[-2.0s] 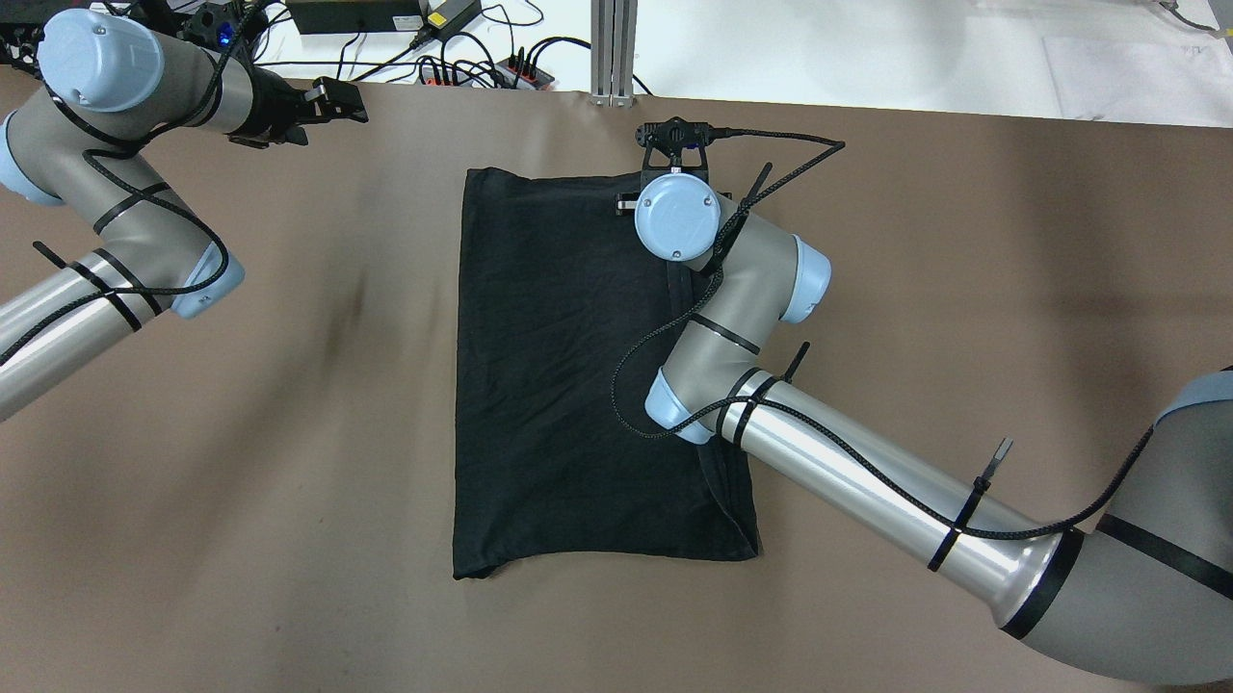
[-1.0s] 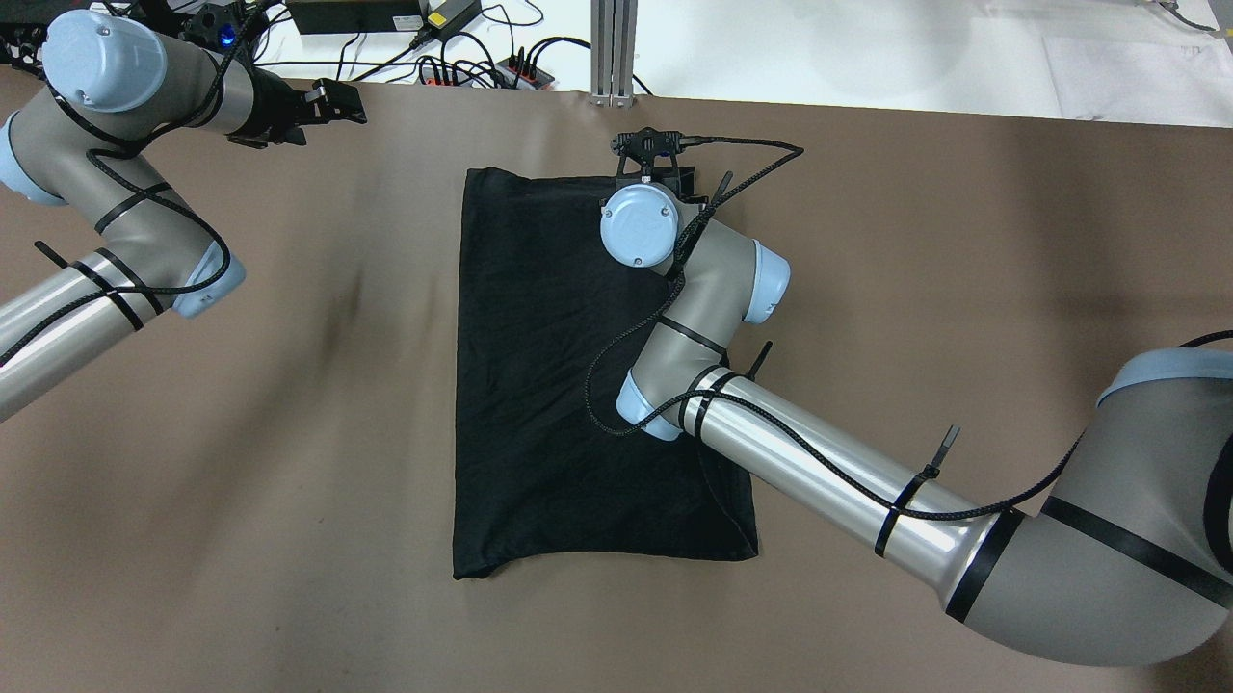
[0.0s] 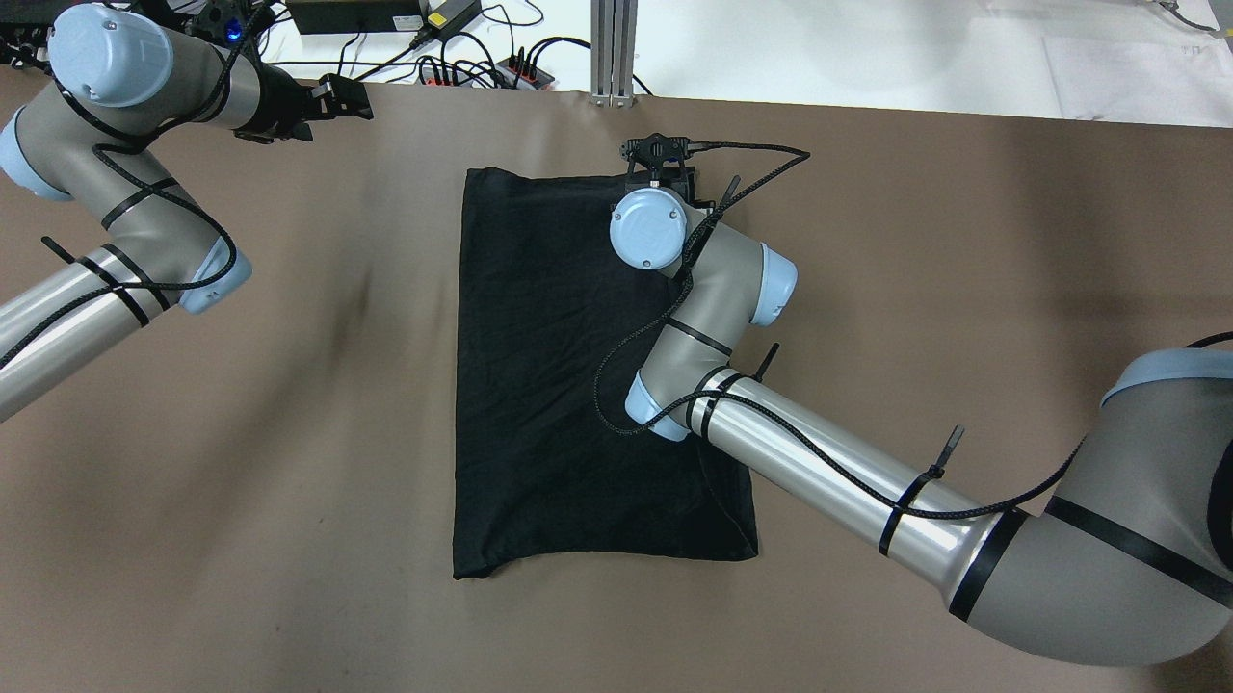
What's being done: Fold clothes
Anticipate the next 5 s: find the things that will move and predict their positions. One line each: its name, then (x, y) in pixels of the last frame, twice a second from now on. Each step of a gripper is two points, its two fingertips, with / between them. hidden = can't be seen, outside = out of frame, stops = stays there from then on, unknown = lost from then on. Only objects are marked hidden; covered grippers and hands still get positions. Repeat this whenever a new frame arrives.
robot's left gripper: (312, 132)/(368, 112) (318, 126)/(374, 106) (321, 125)/(376, 104) (324, 122)/(380, 102) (326, 121)/(382, 100) (324, 121)/(379, 101) (322, 121)/(378, 100) (326, 121)/(381, 101) (331, 118)/(387, 98) stops
robot's right gripper: (653, 209)/(683, 208) (671, 207)/(681, 207) (680, 204)/(681, 204) (715, 197)/(716, 197) (723, 196)/(727, 196) (677, 191)/(725, 187) (641, 196)/(702, 198) (674, 232)/(733, 236) (681, 255)/(739, 259) (697, 261)/(756, 262) (762, 263)/(821, 261)

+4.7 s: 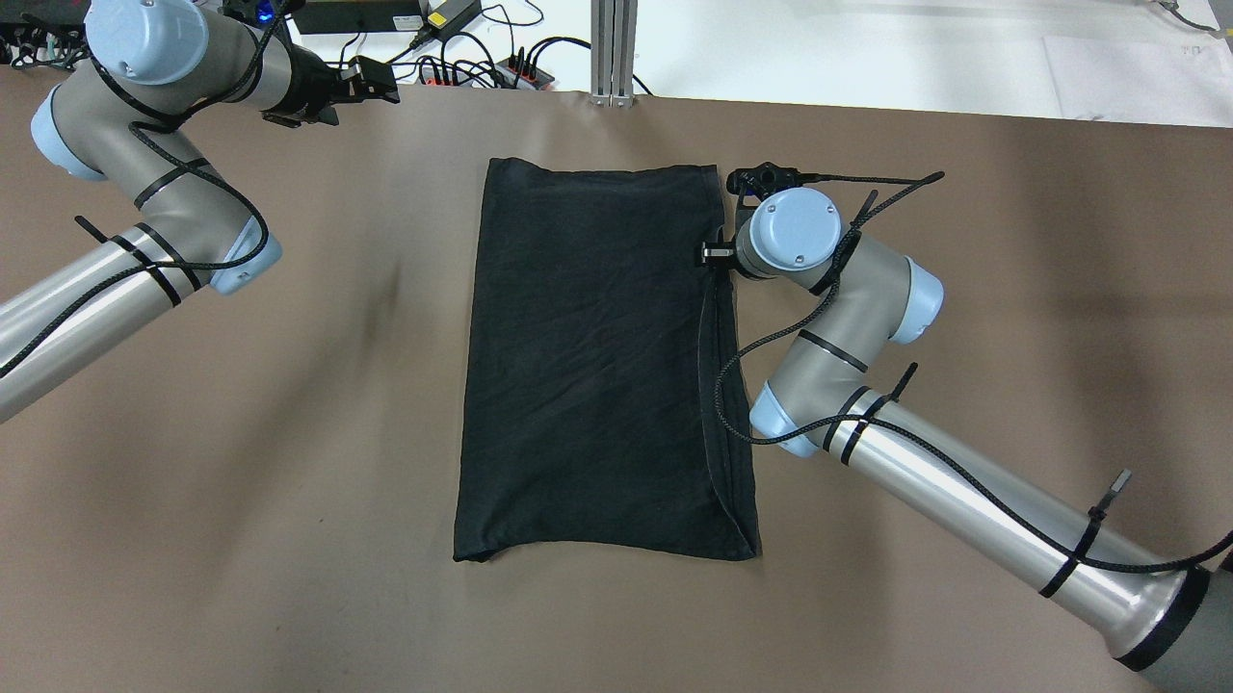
robot's right gripper: (719, 261)/(777, 261) (794, 255)/(854, 254) (737, 219)/(797, 232) (638, 276)/(695, 295) (635, 339)/(690, 355) (699, 342)/(753, 359) (711, 332)/(768, 353) (694, 388)/(751, 419) (684, 471)/(742, 496) (679, 510)/(738, 532) (675, 510)/(732, 531)

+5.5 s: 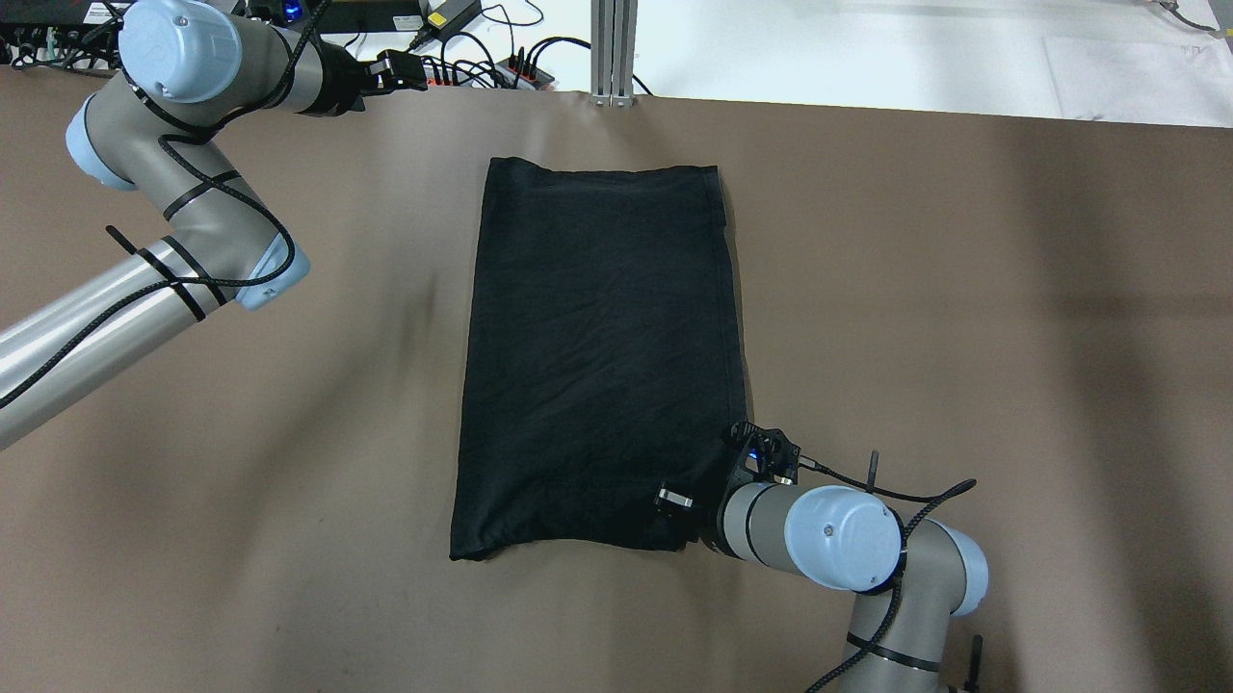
robot's left gripper: (365, 102)/(422, 83) (364, 103)/(422, 84) (362, 106)/(419, 86) (443, 209)/(491, 172) (495, 358)/(544, 321) (440, 466)/(492, 435) (446, 524)/(500, 498) (450, 533)/(503, 507) (457, 543)/(511, 517) (462, 558)/(516, 535) (492, 559)/(516, 549)
robot's right gripper: (661, 503)/(683, 512) (650, 487)/(657, 490) (642, 475)/(642, 475) (646, 474)/(646, 474) (647, 475)/(647, 475) (647, 474)/(647, 474) (646, 472)/(646, 472) (648, 471)/(648, 471) (649, 469)/(649, 469) stops

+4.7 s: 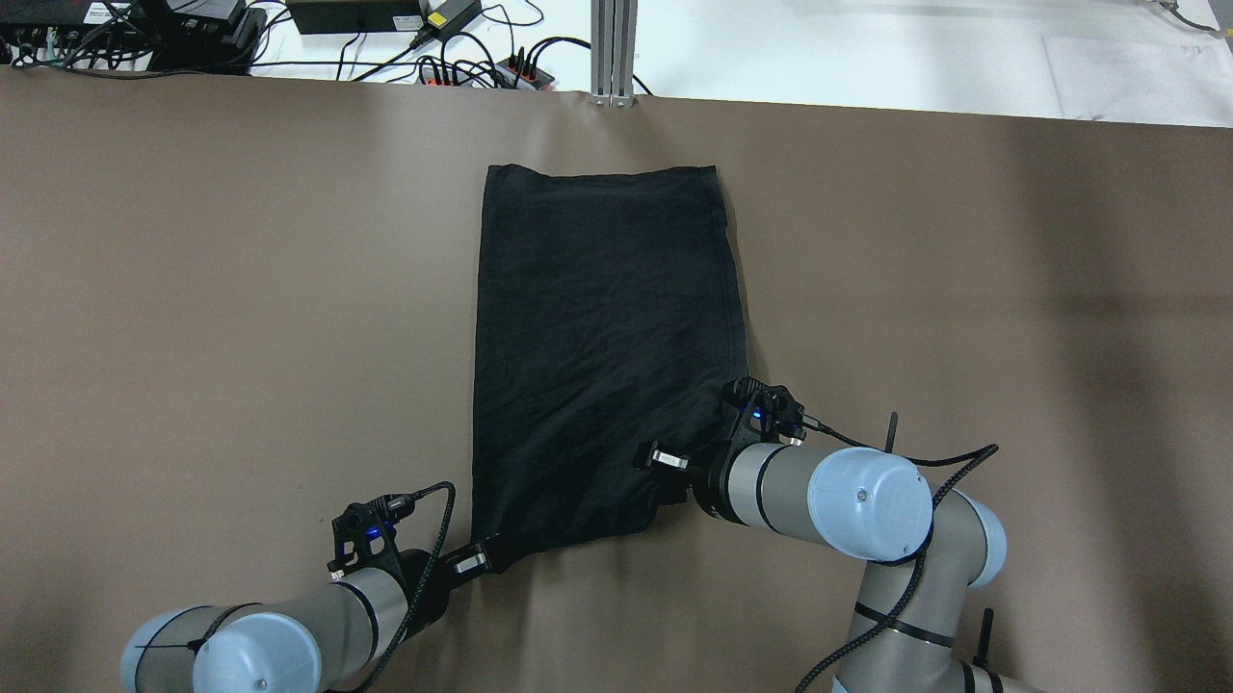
black garment: (605, 356) (610, 359) (625, 382) (638, 428) (647, 403) (654, 371) (656, 362) stops
robot's left gripper: (465, 558)/(516, 537) (519, 559)/(522, 558) (499, 537)/(502, 536) (504, 546)/(507, 545) (530, 491)/(532, 490) (559, 334)/(562, 333) (558, 286)/(561, 285) (544, 286)/(553, 281) (484, 237)/(541, 207) (425, 190)/(484, 161) (391, 161)/(450, 133)
robot's right gripper: (656, 468)/(656, 468) (658, 470)/(658, 470) (671, 501)/(671, 501) (656, 572)/(656, 572) (691, 500)/(691, 500) (725, 393)/(725, 393) (711, 333)/(711, 333) (709, 309)/(713, 312) (707, 271)/(759, 302) (662, 273)/(720, 306) (642, 313)/(703, 329)

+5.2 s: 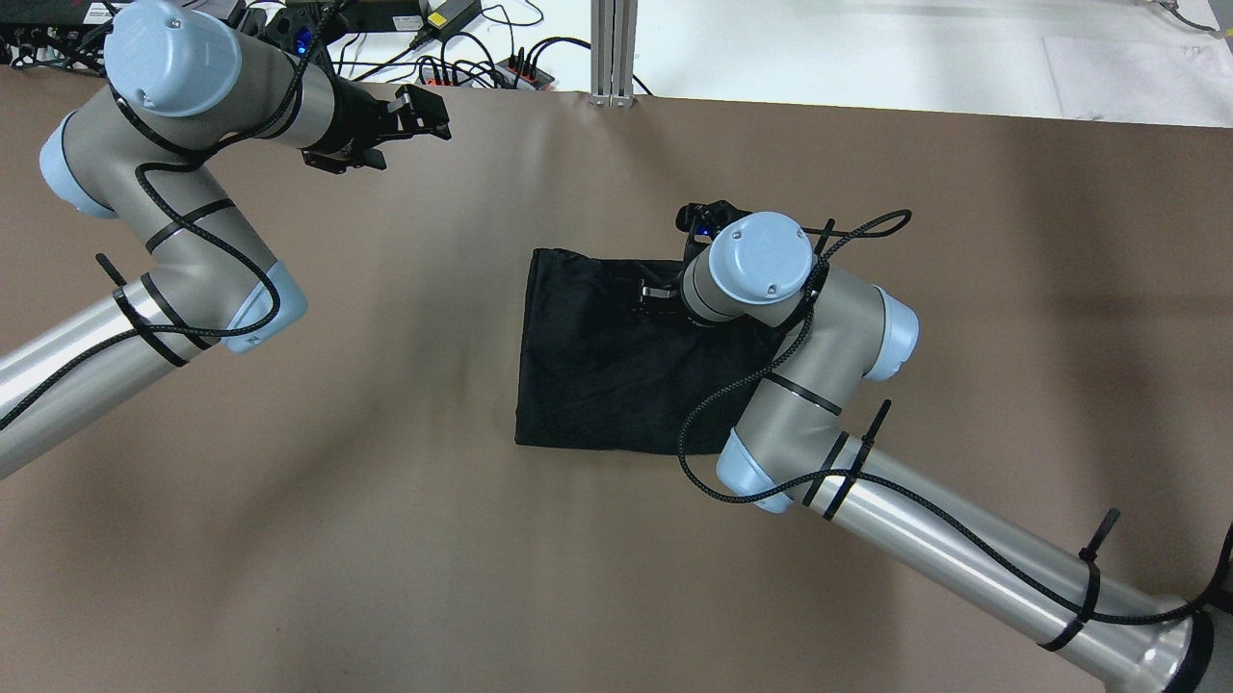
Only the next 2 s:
robot's left gripper: (387, 160)/(446, 132) (383, 162)/(442, 135) (376, 150)/(435, 122) (215, 35)/(279, 16) outside
robot's right gripper: (648, 309)/(709, 318) (693, 267)/(753, 269) (759, 205)/(820, 206) (923, 139)/(990, 122) (1170, 147)/outside

